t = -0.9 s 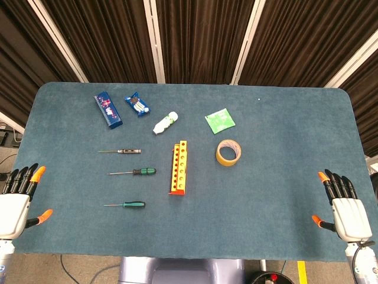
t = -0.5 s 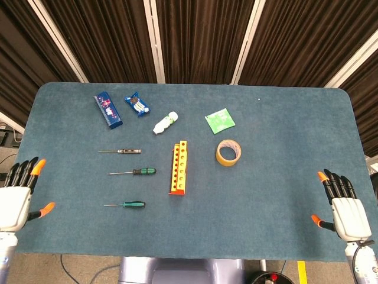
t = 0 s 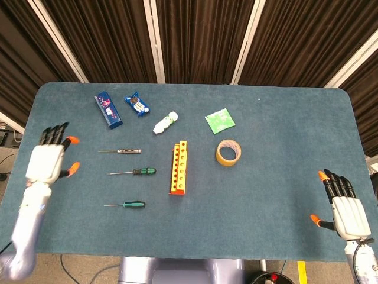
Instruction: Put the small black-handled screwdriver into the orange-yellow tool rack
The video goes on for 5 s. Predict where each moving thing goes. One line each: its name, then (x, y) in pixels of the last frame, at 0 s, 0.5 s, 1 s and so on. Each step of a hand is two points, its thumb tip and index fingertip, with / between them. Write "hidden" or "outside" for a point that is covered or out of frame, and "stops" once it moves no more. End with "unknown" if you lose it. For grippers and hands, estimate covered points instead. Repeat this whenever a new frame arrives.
small black-handled screwdriver: (121, 151) (121, 151) (121, 151) (121, 151) (121, 151) (121, 152) (123, 151) (136, 143) (160, 134) (178, 138) (190, 143)
left hand: (79, 163)/(79, 141) (105, 153)/(104, 141) (119, 150)/(119, 142) (127, 153)/(127, 143) (132, 154)/(132, 145) (136, 155)/(136, 147) (138, 153)/(138, 147) (150, 143)/(149, 137) (170, 131)/(167, 124) (186, 136)/(184, 129) (197, 143)/(194, 135)

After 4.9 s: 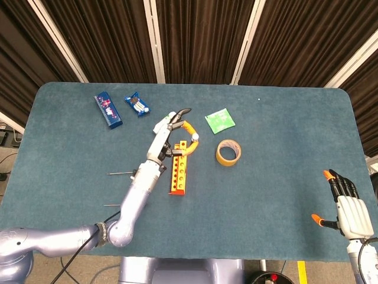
small black-handled screwdriver: (190, 143) (188, 147) (187, 148) (187, 149) (187, 150) (187, 150) (185, 154) (182, 159) (182, 160) stops
left hand: (197, 141)/(195, 134) (195, 147)/(193, 139) (193, 149)/(191, 141) (193, 150)/(190, 142) (193, 150)/(190, 142) (192, 150)/(190, 142) (189, 154)/(187, 146) (185, 159)/(181, 150) (185, 160)/(182, 151) (185, 162)/(182, 153) (183, 163)/(180, 154)

